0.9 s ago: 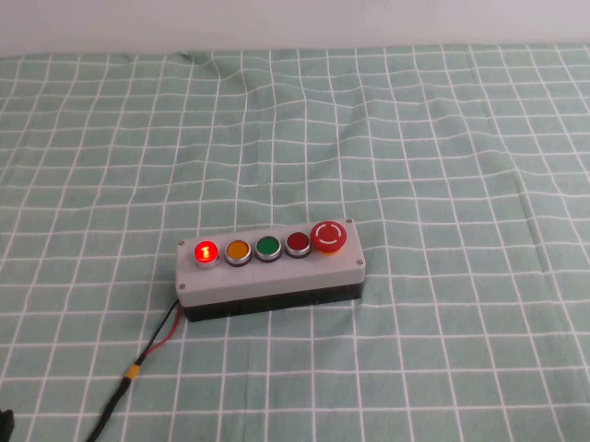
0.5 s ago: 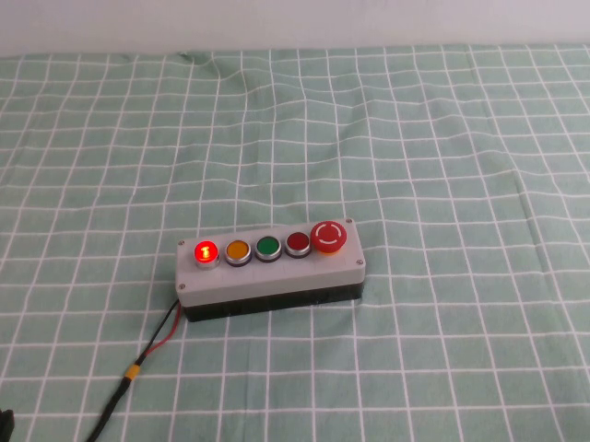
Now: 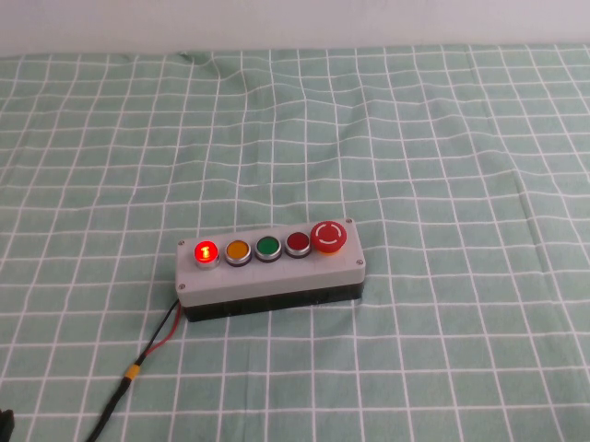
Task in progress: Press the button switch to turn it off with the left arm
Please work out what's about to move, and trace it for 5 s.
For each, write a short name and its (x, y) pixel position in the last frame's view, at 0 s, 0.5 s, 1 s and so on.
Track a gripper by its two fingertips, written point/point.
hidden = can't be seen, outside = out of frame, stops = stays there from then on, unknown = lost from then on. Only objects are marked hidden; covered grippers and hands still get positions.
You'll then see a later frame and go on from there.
robot's left gripper: (3, 420)/(3, 420) (2, 416)/(2, 416) outside outside outside outside outside (81, 168)/(82, 168) (162, 226)/(162, 226) (182, 236)/(182, 236) (216, 232)/(216, 232)

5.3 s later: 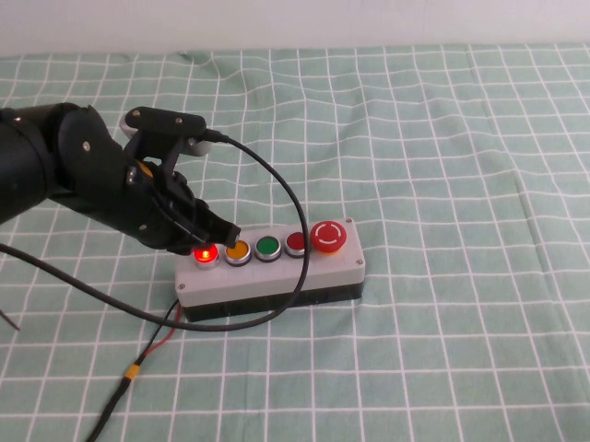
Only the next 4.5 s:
robot's left gripper: (209, 237)/(209, 237) (213, 238)/(213, 238) (212, 234)/(212, 234) (141, 135)/(141, 135) outside outside outside outside outside (3, 420)/(3, 420)

